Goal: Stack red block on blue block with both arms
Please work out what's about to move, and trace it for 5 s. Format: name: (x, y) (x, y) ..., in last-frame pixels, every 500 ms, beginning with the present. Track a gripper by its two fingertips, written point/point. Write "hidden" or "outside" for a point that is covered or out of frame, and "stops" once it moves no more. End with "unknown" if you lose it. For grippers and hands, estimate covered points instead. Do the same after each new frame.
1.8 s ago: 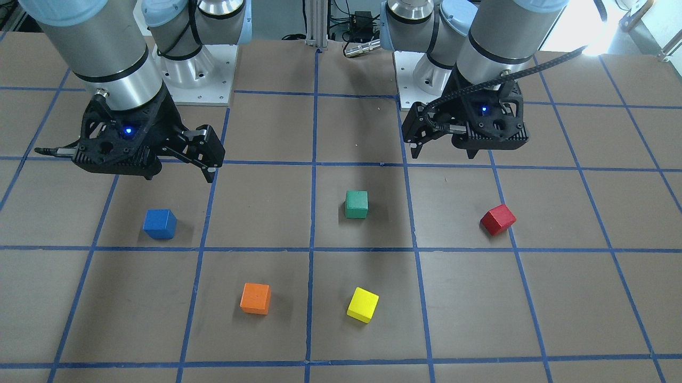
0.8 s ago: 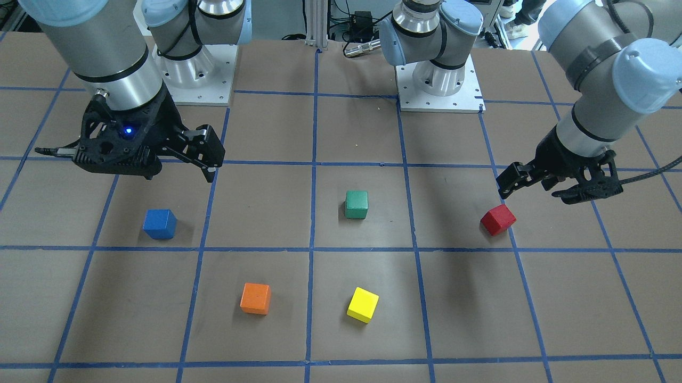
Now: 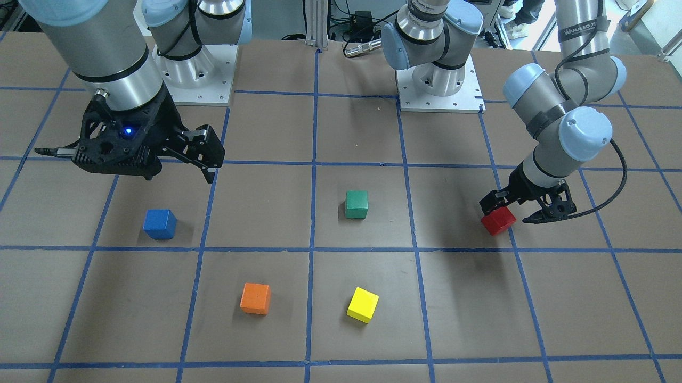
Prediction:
red block: (498, 220) (503, 223) (508, 226) (442, 227) (360, 228) (317, 226) (288, 225) stops
robot's left gripper: (517, 202)/(485, 212) (514, 210)/(485, 220) (516, 218)/(497, 223) (470, 229)/(444, 230) (374, 221)/(348, 221) (322, 224)/(299, 222) (300, 222)/(278, 219) (306, 219)/(268, 214) (356, 230)/(314, 228) (430, 212)/(386, 211) (480, 184)/(435, 183)
robot's right gripper: (210, 178)/(155, 175) (210, 178)/(155, 176) (210, 178)/(155, 175) (210, 177)/(155, 174) (204, 176)/(149, 173) (200, 176)/(145, 173) (199, 176)/(143, 173) (198, 176)/(143, 173) (207, 174)/(153, 171) (237, 172)/(187, 169) (276, 191)/(233, 191)

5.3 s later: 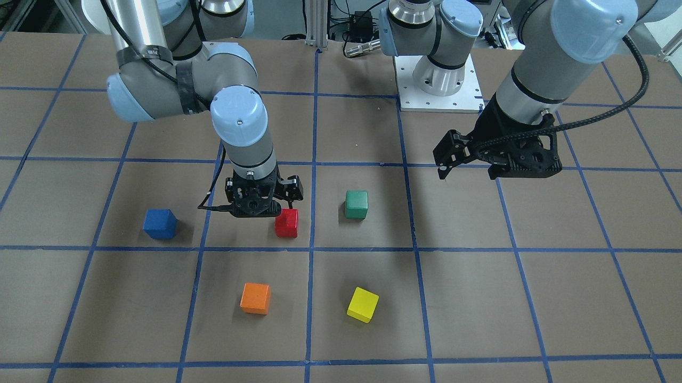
red block: (287, 222) (287, 222) (278, 219) (269, 216) (217, 213) (173, 208) (165, 208) (157, 209) stops
robot's right gripper: (289, 204)/(250, 205) (305, 210)/(269, 213) (305, 223)/(275, 227) (290, 218)/(268, 220) (227, 214)/(203, 215) (186, 209)/(161, 211) (173, 210)/(148, 212) (167, 212)/(143, 215) stops

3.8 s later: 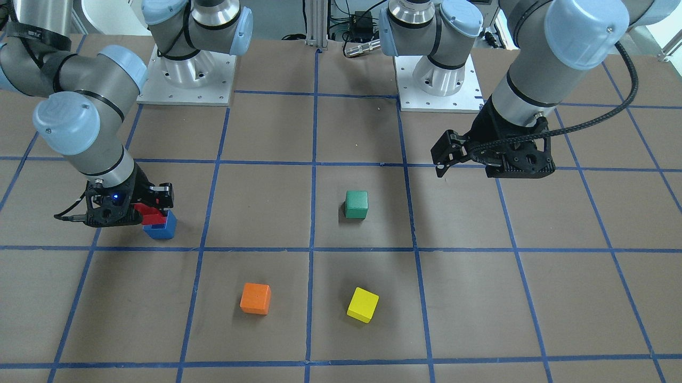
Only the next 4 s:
robot's right gripper: (166, 213)/(141, 215) (167, 213)/(143, 215) (167, 214)/(143, 215) (169, 214)/(140, 215) (165, 215)/(122, 216) (135, 206)/(84, 208) (147, 177)/(92, 177) (157, 174)/(101, 172) (157, 173)/(100, 172)

